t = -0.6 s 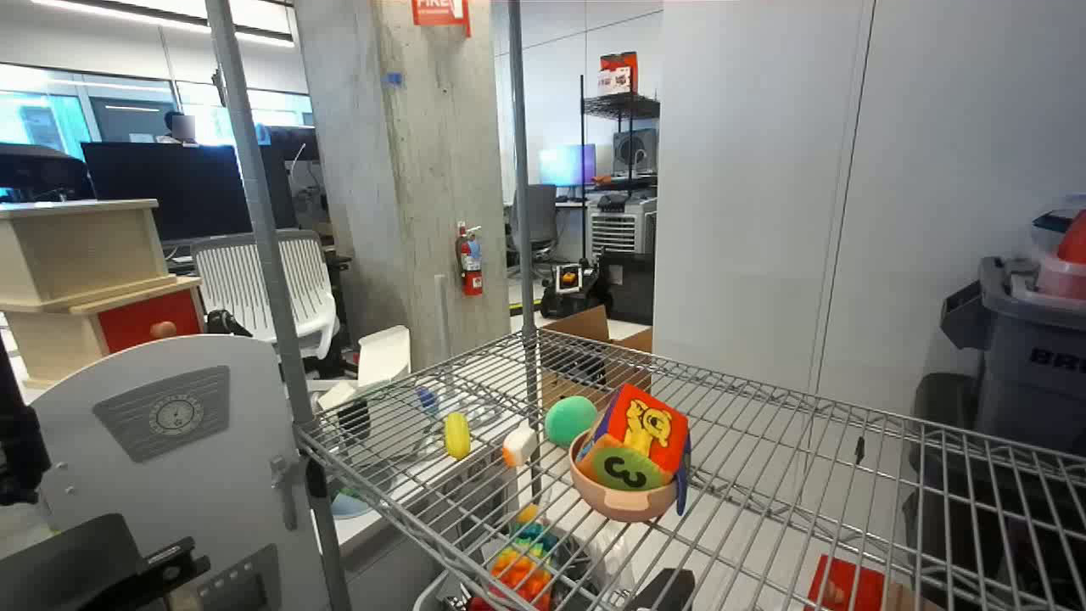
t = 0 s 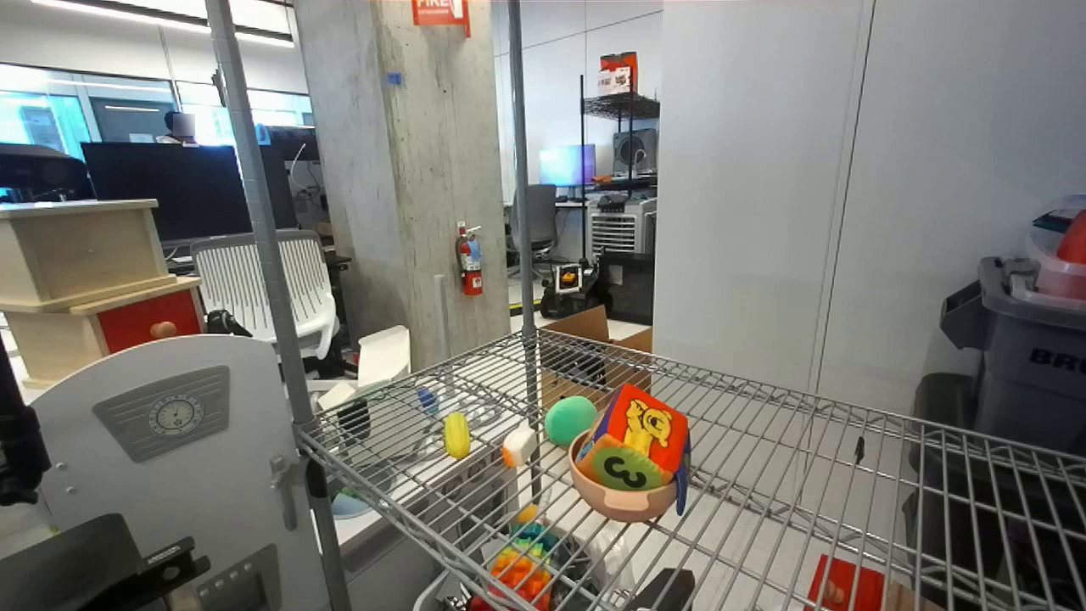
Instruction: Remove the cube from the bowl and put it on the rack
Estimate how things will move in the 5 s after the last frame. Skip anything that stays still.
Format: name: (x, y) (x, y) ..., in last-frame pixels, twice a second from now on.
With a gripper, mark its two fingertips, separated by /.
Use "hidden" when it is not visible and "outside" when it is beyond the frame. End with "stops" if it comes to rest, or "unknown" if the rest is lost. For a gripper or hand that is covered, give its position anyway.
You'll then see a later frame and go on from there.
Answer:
colourful soft cube: (633, 445) (633, 445) (633, 445) (633, 445) (633, 445) (633, 445) (634, 446) (638, 450) (641, 411) (632, 275) (563, 303)
gripper: outside outside (447, 140)/(428, 136) (617, 251)/(604, 223) (660, 327)/(662, 296) (627, 380)/(644, 357) (601, 415)/(629, 403) (615, 425)/(631, 419) (624, 388)/(628, 386) (617, 244)/(619, 244) (497, 267)/(499, 267)

